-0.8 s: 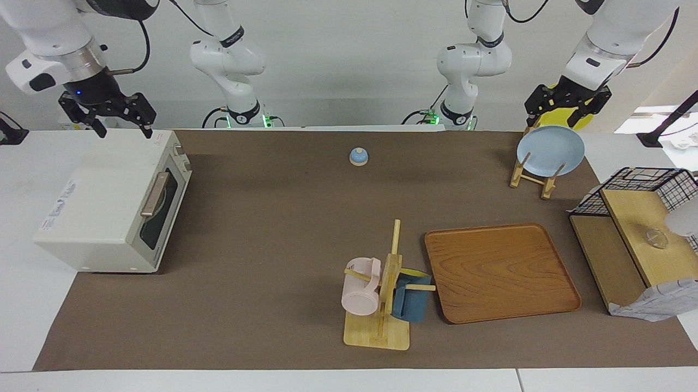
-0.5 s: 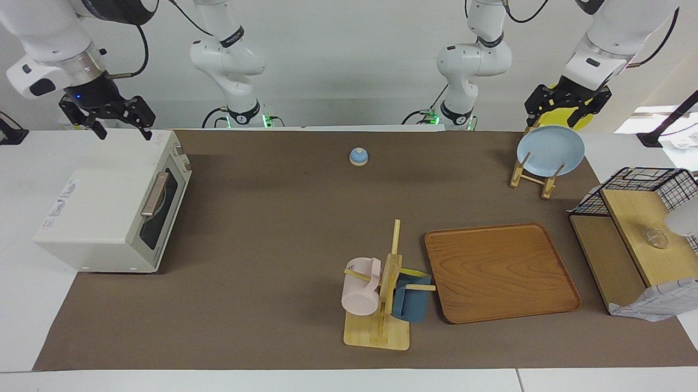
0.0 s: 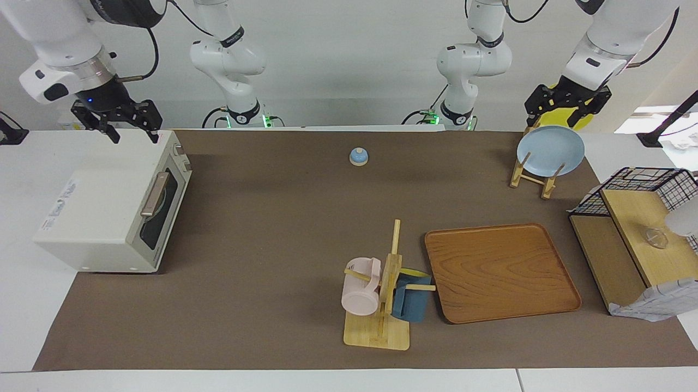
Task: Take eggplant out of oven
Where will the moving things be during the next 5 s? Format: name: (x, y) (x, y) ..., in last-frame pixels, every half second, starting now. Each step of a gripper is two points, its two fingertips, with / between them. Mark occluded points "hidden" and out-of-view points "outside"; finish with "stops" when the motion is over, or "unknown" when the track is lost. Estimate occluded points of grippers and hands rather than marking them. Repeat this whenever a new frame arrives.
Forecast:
toaster oven door: (159, 209) (159, 209) (159, 209) (159, 209) (178, 216) (195, 224) stops
pale green plate: hidden hidden hidden hidden hidden (159, 204) (162, 206) (164, 208) (164, 208) (164, 208) (199, 211)
dark purple eggplant: hidden hidden hidden hidden hidden (143, 223) (146, 225) (148, 226) (148, 226) (148, 226) (184, 228)
robot's right gripper: (116, 139)/(155, 140) (144, 165)/(149, 166) (148, 181)/(148, 181) (154, 191)/(154, 191) (195, 210)/(196, 210) (224, 241)/(224, 241) (216, 225)/(233, 227) (190, 215)/(207, 218) (188, 213)/(205, 216) (184, 212)/(197, 214) (206, 214)/(206, 214)

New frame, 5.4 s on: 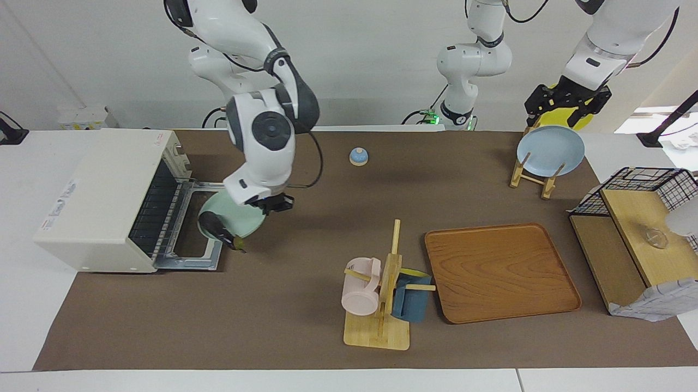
toaster oven door: (197, 225) (197, 225) (197, 225) (197, 225) (197, 225) (195, 224) (167, 210) (159, 209) stops
pale green plate: (232, 213) (335, 230) (356, 227) (367, 226) stops
dark purple eggplant: (218, 230) (321, 244) (351, 238) (374, 234) (368, 232) (353, 234) (363, 234) (375, 233) (376, 235) (422, 243) (497, 253)
robot's left gripper: (531, 122)/(569, 122) (531, 122)/(569, 122) (524, 116)/(560, 116) (442, 169)/(472, 165) (367, 214)/(393, 210) (354, 232)/(379, 226) (347, 231)/(373, 225) (346, 235)/(371, 229) (365, 244)/(390, 235) (373, 232)/(382, 229) (483, 250)/(493, 246)
robot's right gripper: (263, 212)/(264, 213) (365, 232)/(365, 233) (393, 229)/(404, 233) (308, 231)/(318, 234) (243, 229)/(243, 229) (228, 223)/(228, 223) (173, 193)/(174, 193) (136, 162)/(167, 165) (106, 133)/(147, 139) stops

